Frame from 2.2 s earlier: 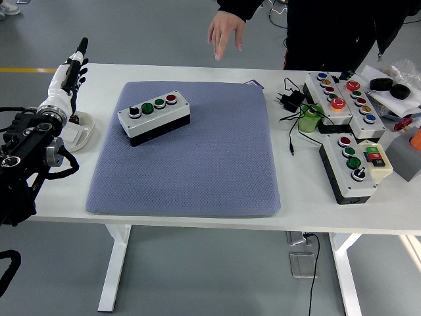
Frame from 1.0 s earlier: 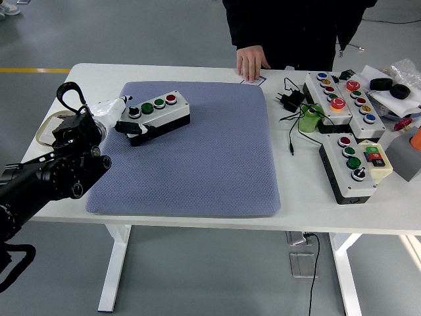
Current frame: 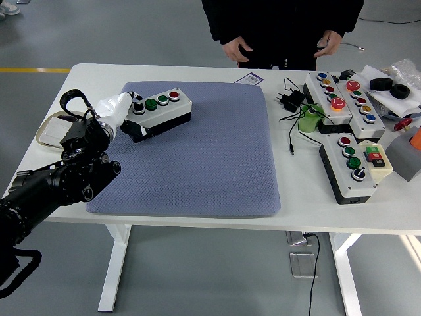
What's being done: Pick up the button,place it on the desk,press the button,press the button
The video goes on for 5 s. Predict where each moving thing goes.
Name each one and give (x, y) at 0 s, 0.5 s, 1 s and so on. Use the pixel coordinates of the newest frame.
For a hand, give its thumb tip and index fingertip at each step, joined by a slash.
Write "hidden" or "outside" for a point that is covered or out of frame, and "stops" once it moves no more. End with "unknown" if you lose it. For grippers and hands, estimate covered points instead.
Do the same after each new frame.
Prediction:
white and black four-button control box: (158, 115) (162, 115) (172, 117) (181, 123) (196, 135) (212, 144) (214, 152) (210, 157) (206, 156) stops
white and black robot hand: (151, 132)/(141, 98) (155, 130)/(146, 97) (166, 130)/(158, 98) (174, 135)/(167, 102) (184, 146)/(181, 113) (199, 153)/(196, 119) (199, 163)/(200, 130) (192, 169)/(196, 137) (188, 166)/(195, 127) (187, 153)/(195, 106) (195, 122)/(202, 75)
human hand on the left: (251, 50)/(248, 61) outside outside (227, 60)/(220, 66) (231, 63)/(226, 66) (224, 65)/(218, 65) (225, 66)/(219, 65) (226, 66)/(220, 65) stops
human hand on the right: (319, 47)/(315, 56) outside outside (315, 63)/(320, 69) (319, 61)/(323, 63) (322, 62)/(329, 62) (325, 61)/(332, 61) (327, 61)/(334, 60) stops

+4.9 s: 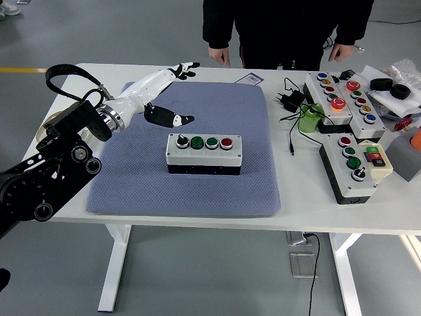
white and black robot hand: (193, 118)/(199, 65) (201, 134)/(214, 115) (200, 151)/(214, 134) (200, 156)/(213, 138) (201, 160)/(213, 139) (208, 157)/(220, 138) (226, 147)/(239, 132) (218, 159)/(228, 140) (217, 163)/(228, 145) (211, 162)/(224, 144) (211, 116)/(224, 99)

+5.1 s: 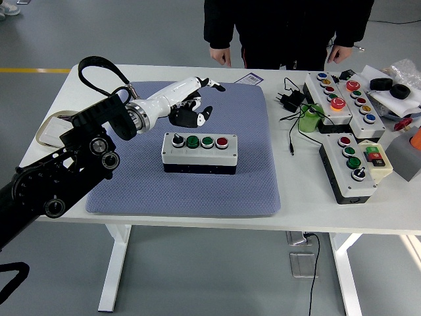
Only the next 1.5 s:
white and black robot hand: (211, 107)/(224, 90) (130, 10)/(126, 3) (33, 18)/(64, 32) (27, 39)/(58, 51)
human hand on the left: (230, 66)/(224, 65) (254, 50)/(247, 49) (255, 87)/(253, 93) (246, 137)/(241, 151)
human hand on the right: (328, 62)/(335, 61) (348, 68)/(353, 71) (336, 69)/(343, 69) (328, 51)/(334, 48)

